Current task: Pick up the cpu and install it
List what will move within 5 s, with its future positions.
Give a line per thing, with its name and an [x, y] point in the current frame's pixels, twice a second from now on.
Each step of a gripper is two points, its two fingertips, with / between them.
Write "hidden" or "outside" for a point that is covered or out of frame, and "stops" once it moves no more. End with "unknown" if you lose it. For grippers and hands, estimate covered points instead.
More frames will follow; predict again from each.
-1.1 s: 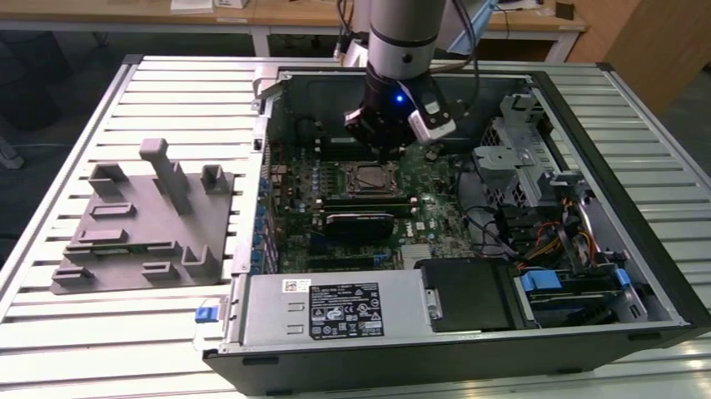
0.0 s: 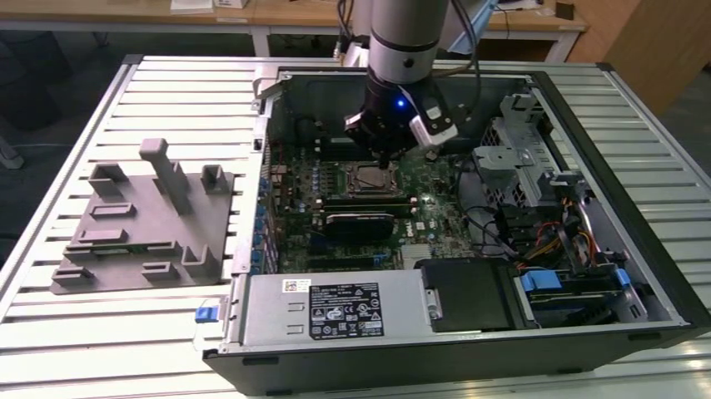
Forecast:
gripper: [382, 177]/[382, 177] [383, 179]/[382, 179] [383, 182]/[383, 182] [384, 185]/[383, 185] [384, 185]/[383, 185] [384, 186]/[384, 186] [381, 187]/[381, 187] [381, 189]/[380, 189] [381, 194]/[380, 194] [373, 195]/[373, 196] [368, 197]/[367, 197]

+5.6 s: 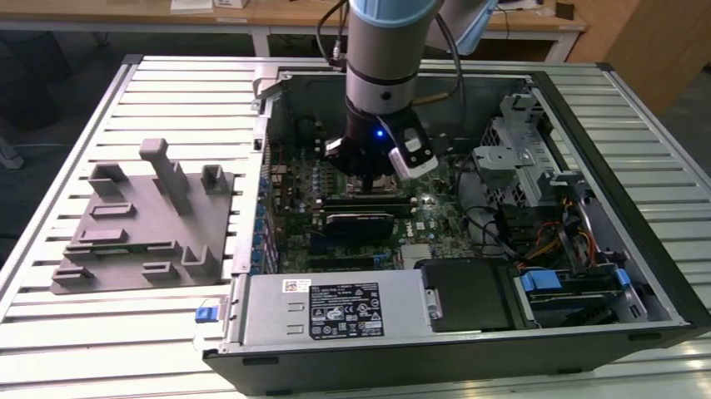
gripper: [367, 200]/[367, 200] [367, 202]/[367, 202] [366, 202]/[366, 202] [362, 203]/[362, 203] [361, 205]/[361, 205] [361, 208]/[360, 208] [361, 208]/[361, 208] [359, 207]/[359, 207] [357, 207]/[357, 207] stops

